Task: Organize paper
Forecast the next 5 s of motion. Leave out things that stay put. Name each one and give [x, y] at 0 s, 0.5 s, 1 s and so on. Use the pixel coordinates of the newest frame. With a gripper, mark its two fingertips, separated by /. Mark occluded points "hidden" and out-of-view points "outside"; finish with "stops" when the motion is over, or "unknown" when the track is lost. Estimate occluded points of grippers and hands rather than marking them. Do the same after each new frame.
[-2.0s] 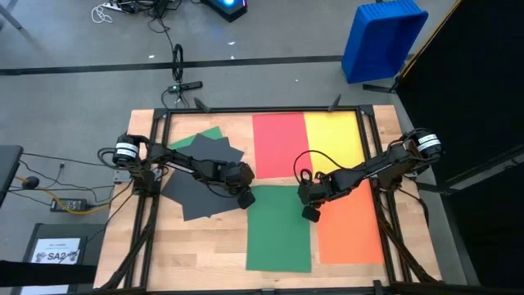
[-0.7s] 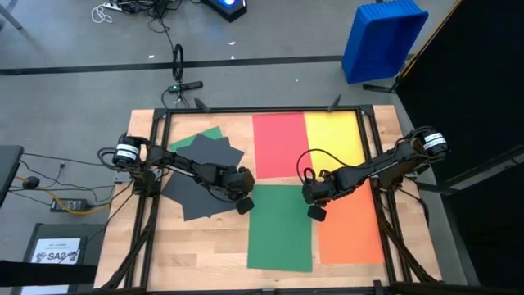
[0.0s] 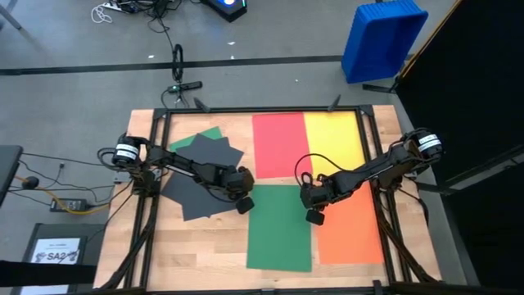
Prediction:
robot's right gripper: [311, 203]/[311, 203] [310, 202]/[310, 202] [307, 201]/[307, 201] [306, 200]/[306, 200] [310, 198]/[310, 198] [296, 211]/[296, 211] [298, 220]/[298, 220] [295, 217]/[295, 217] [309, 196]/[309, 196] stops

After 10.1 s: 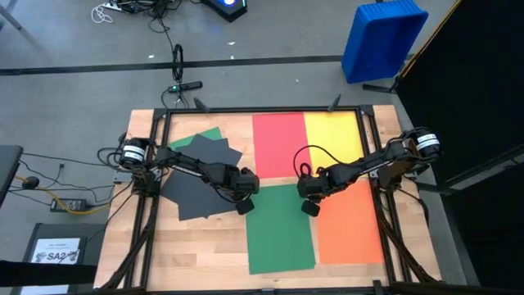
robot's left gripper: [243, 193]/[243, 193] [247, 193]/[247, 193] [245, 193]/[245, 193] [245, 186]/[245, 186] [270, 179]/[270, 179] [276, 180]/[276, 180] [278, 183]/[278, 183] [278, 184]/[278, 184] [278, 186]/[278, 186] [276, 180]/[276, 180] [259, 184]/[259, 184]
robot's right gripper: [309, 195]/[309, 195] [309, 195]/[309, 195] [309, 195]/[309, 195] [308, 200]/[308, 200] [301, 242]/[301, 242] [300, 274]/[300, 274] [306, 273]/[306, 273] [307, 270]/[307, 270] [308, 266]/[308, 266] [310, 268]/[310, 268] [312, 231]/[312, 231]

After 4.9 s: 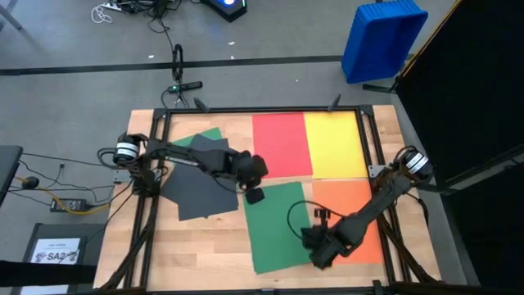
robot's left gripper: [261, 179]/[261, 179] [245, 195]/[245, 195] [240, 201]/[240, 201] [241, 198]/[241, 198] [241, 196]/[241, 196] [245, 190]/[245, 190] [242, 191]/[242, 191] [242, 191]/[242, 191] [243, 179]/[243, 179] stops
robot's right gripper: [311, 239]/[311, 239] [309, 204]/[309, 204] [306, 192]/[306, 192] [305, 189]/[305, 189] [304, 189]/[304, 189] [304, 189]/[304, 189] [305, 189]/[305, 189] [302, 190]/[302, 190] [282, 208]/[282, 208] [285, 211]/[285, 211] [296, 207]/[296, 207]

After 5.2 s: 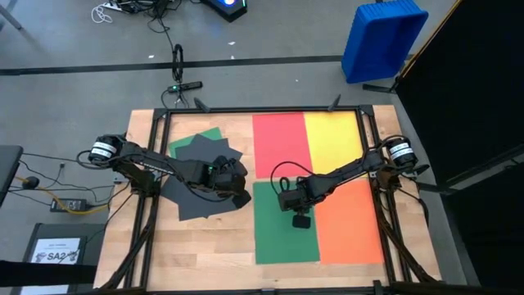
green paper sheet: [204, 166] [204, 166] [204, 166] [204, 166] [204, 166] [204, 166] [204, 166] [205, 175] [206, 190] [206, 193] [206, 213]
black paper sheet: [201, 175] [201, 175] [201, 175] [201, 175] [201, 175] [201, 175] [201, 175] [202, 184] [204, 200] [204, 203] [202, 223]
black paper sheet: [205, 179] [205, 179] [205, 179] [205, 179] [205, 179] [205, 179] [205, 179] [206, 188] [208, 204] [209, 207] [206, 228]
robot's left gripper: [244, 180]/[244, 180] [244, 180]/[244, 180] [244, 180]/[244, 180] [243, 178]/[243, 178] [236, 160]/[236, 160] [213, 170]/[213, 170] [207, 181]/[207, 181] [211, 210]/[211, 210] [219, 227]/[219, 227] [211, 195]/[211, 195] [210, 225]/[210, 225]
robot's right gripper: [298, 206]/[298, 206] [300, 207]/[300, 207] [295, 209]/[295, 209] [292, 206]/[292, 206] [270, 192]/[270, 192] [252, 179]/[252, 179] [240, 180]/[240, 180] [241, 164]/[241, 164] [241, 167]/[241, 167] [240, 175]/[240, 171] [240, 174]/[239, 166]

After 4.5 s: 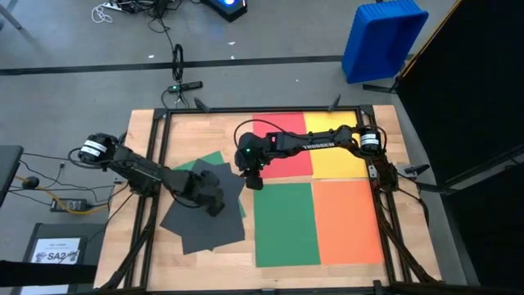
green paper sheet: [206, 193] [206, 213] [206, 221] [207, 226] [207, 230] [209, 230] [211, 223] [214, 207] stops
black paper sheet: [204, 203] [202, 223] [202, 231] [203, 236] [204, 238] [206, 238] [207, 237] [206, 236] [206, 231] stops
black paper sheet: [209, 207] [206, 228] [206, 236] [207, 242] [208, 245] [210, 244] [213, 237] [215, 222] stops
robot's left gripper: [211, 195]/[211, 195] [210, 225]/[210, 225] [215, 213]/[215, 213] [209, 229]/[209, 229] [211, 246]/[211, 246] [213, 244]/[213, 244] [213, 248]/[213, 248] [215, 243]/[215, 243] [217, 231]/[217, 231] [204, 205]/[204, 205] [204, 174]/[204, 174]
robot's right gripper: [240, 175]/[240, 171] [240, 174]/[239, 166] [229, 183]/[228, 175] [221, 186]/[221, 184] [227, 188]/[227, 188] [232, 200]/[232, 200] [234, 186]/[234, 186] [236, 176]/[236, 176] stops

